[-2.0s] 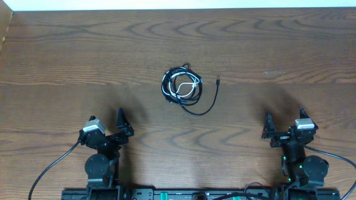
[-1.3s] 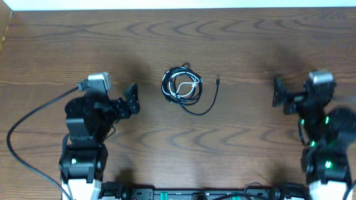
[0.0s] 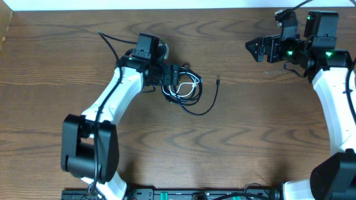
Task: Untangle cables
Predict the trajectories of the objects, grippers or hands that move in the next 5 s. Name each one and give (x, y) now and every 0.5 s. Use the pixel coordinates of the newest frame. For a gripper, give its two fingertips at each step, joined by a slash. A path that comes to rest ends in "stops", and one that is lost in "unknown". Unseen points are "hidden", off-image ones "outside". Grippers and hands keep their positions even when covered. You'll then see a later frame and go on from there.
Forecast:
black cable: (185, 89) (185, 89) (185, 89) (187, 85) (191, 74) (189, 66) (184, 66) (174, 72) (166, 79) (164, 78) (164, 82)
white cable: (182, 83) (182, 83) (182, 83) (187, 80) (195, 71) (194, 61) (188, 62) (177, 69) (170, 77) (171, 75) (171, 78)
robot's left gripper: (160, 78)/(179, 78) (170, 83)/(181, 81) (170, 84)/(171, 84) (178, 67)/(179, 67) (197, 60)/(198, 60) (190, 49)/(191, 49) (188, 47)/(189, 46) (170, 53)/(171, 52) (166, 67)/(167, 66) (163, 60)/(164, 60) (164, 66)/(165, 66)
robot's right gripper: (245, 45)/(266, 41) (236, 50)/(253, 47) (236, 49)/(254, 46) (234, 42)/(250, 39) (216, 47)/(232, 42) (214, 47)/(230, 43) (214, 47)/(230, 42) (214, 47)/(230, 42) (207, 50)/(223, 46) (200, 50)/(216, 45) (179, 56)/(193, 49)

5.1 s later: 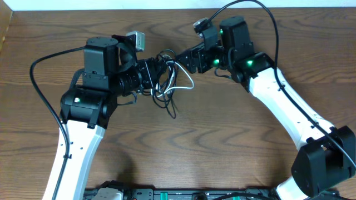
black cable: (164, 83) (151, 77) (153, 77) (155, 77) (155, 77) (162, 73) (171, 69) (144, 89) (142, 89) (149, 88) (152, 86)
white cable: (171, 79) (159, 75) (159, 74) (160, 74) (164, 73) (182, 65) (198, 65) (145, 93) (146, 91) (156, 88) (160, 85)
robot's left gripper: (163, 65)/(164, 65) (152, 57)/(152, 57) (153, 56)/(154, 56) (153, 56)/(154, 56) (153, 56)/(154, 56) (150, 55)/(150, 54) (148, 55)/(149, 54) (147, 56)/(148, 55) (147, 56)/(148, 55) (148, 56)/(148, 55) (148, 52)/(148, 52)
robot's right gripper: (177, 58)/(190, 51) (178, 61)/(188, 53) (172, 73)/(178, 71) (173, 72)/(180, 70) (179, 73)/(183, 72) (216, 69)/(216, 69) (259, 56)/(259, 56) (221, 45)/(232, 46) (183, 54)/(197, 48) (187, 44)/(202, 38) (165, 60)/(180, 53)

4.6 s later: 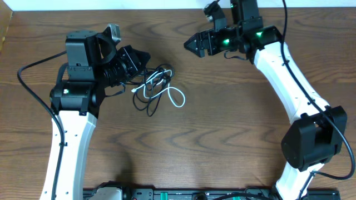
black cable: (152, 88) (152, 85) (152, 82) (151, 82) (150, 83) (152, 84) (158, 85) (164, 84) (171, 87) (175, 88) (175, 88)
white cable: (159, 87) (160, 84) (160, 82) (159, 82) (158, 83) (160, 85) (165, 87) (172, 88) (179, 91) (183, 92) (183, 92)
robot's left gripper: (148, 55)/(149, 55) (148, 52)/(148, 52) (148, 52)/(148, 51) (148, 52)/(148, 51) (148, 52)/(148, 51) (150, 57)/(150, 57) (167, 58)/(168, 58) (168, 58)/(168, 58) (174, 60)/(174, 60) (178, 63)/(179, 63) (178, 63)/(179, 63)
robot's right gripper: (184, 46)/(199, 41) (161, 64)/(174, 56) (158, 73)/(160, 72) (186, 63)/(186, 63) (192, 64)/(192, 64) (206, 61)/(206, 61) (214, 58)/(216, 58) stops

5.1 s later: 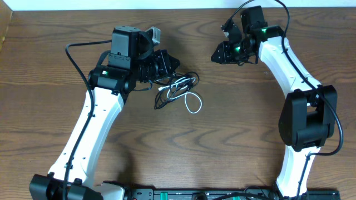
black cable: (175, 88) (180, 76) (182, 70) (181, 71) (179, 71) (175, 73) (171, 75) (170, 78) (166, 84) (171, 83) (169, 82)
white cable: (183, 92) (186, 81) (188, 75) (187, 76) (188, 75) (188, 73) (188, 70) (187, 70) (179, 73) (178, 69) (177, 67)
robot's left gripper: (178, 63)/(179, 62) (167, 65)/(182, 60) (161, 65)/(177, 60) (166, 71)/(180, 67) (170, 76)/(182, 74) (176, 79)/(177, 78) (176, 63)/(177, 63) (175, 57)/(176, 57) (161, 58)/(161, 58) (168, 52)/(168, 52) (168, 45)/(169, 45)
robot's right gripper: (212, 59)/(218, 59) (211, 59)/(219, 59) (211, 59)/(221, 59) (211, 57)/(221, 57) (211, 57)/(221, 57) (211, 57)/(221, 57) (211, 57)/(221, 57) (211, 57)/(221, 57) (210, 56)/(222, 55) (193, 51)/(202, 49) (182, 61)/(190, 57)

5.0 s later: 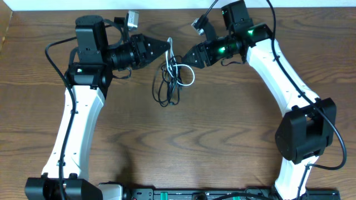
black cable: (169, 82) (171, 76) (177, 79) (182, 83) (178, 84) (172, 86) (174, 86) (177, 87) (183, 84) (186, 83) (186, 83)
white cable: (177, 67) (176, 60) (174, 61) (173, 62) (166, 54) (159, 46) (165, 42) (176, 38) (189, 42) (191, 63) (186, 86)
robot's left gripper: (168, 45)/(169, 45) (170, 39)/(170, 38) (165, 17)/(165, 17) (141, 25)/(141, 24) (132, 4)/(132, 4) outside outside (129, 10)/(128, 9) (131, 38)/(131, 37) (125, 46)/(134, 38) (123, 55)/(135, 46)
robot's right gripper: (182, 61)/(190, 57) (169, 57)/(177, 52) (191, 58)/(191, 58) (216, 55)/(217, 55) (194, 57)/(204, 52) (187, 60)/(195, 49) (166, 55)/(168, 52) (205, 21)/(205, 21) (238, 22)/(238, 22) (284, 11)/(284, 11) (259, 15)/(270, 15)

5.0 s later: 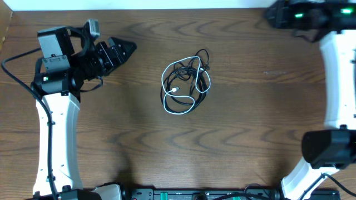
white cable: (186, 86) (186, 86) (187, 83) (195, 62) (202, 42) (199, 58) (197, 65) (197, 65) (198, 65) (207, 58) (218, 49)
robot's left gripper: (123, 55)/(135, 46) (117, 66)/(131, 56) (116, 68)/(131, 58) (117, 69)/(131, 59) stops
robot's right gripper: (259, 15)/(270, 15) (210, 47)/(222, 46) (193, 60)/(202, 59) (184, 54)/(184, 54) outside outside (228, 20)/(239, 21) (184, 38)/(198, 41) (181, 45)/(197, 48) (180, 52)/(184, 52) (229, 23)/(229, 23)

